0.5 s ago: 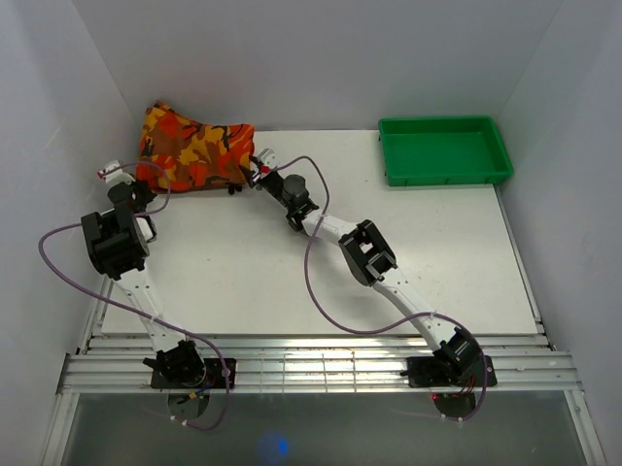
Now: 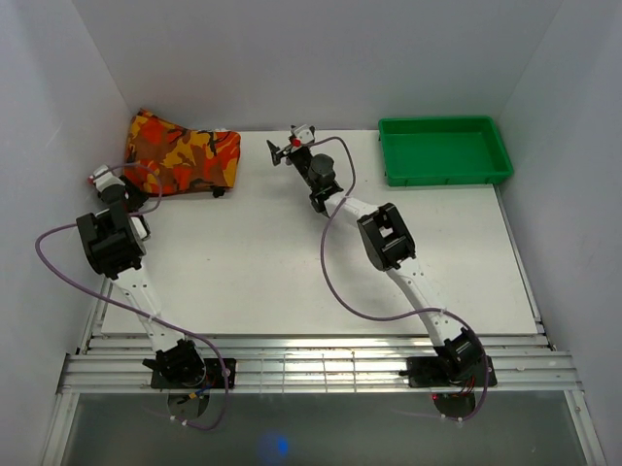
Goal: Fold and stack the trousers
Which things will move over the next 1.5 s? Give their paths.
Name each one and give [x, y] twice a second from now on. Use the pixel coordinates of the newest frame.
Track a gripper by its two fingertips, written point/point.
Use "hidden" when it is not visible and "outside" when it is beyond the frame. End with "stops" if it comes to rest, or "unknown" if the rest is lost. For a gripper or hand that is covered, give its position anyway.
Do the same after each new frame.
robot's left gripper: [125, 195]/[137, 187] [127, 199]/[150, 185] [108, 181]/[141, 176] [215, 220]/[241, 225]
robot's right gripper: [268, 140]/[291, 127] [283, 122]/[309, 104] [380, 136]/[409, 124] [398, 235]/[423, 226]

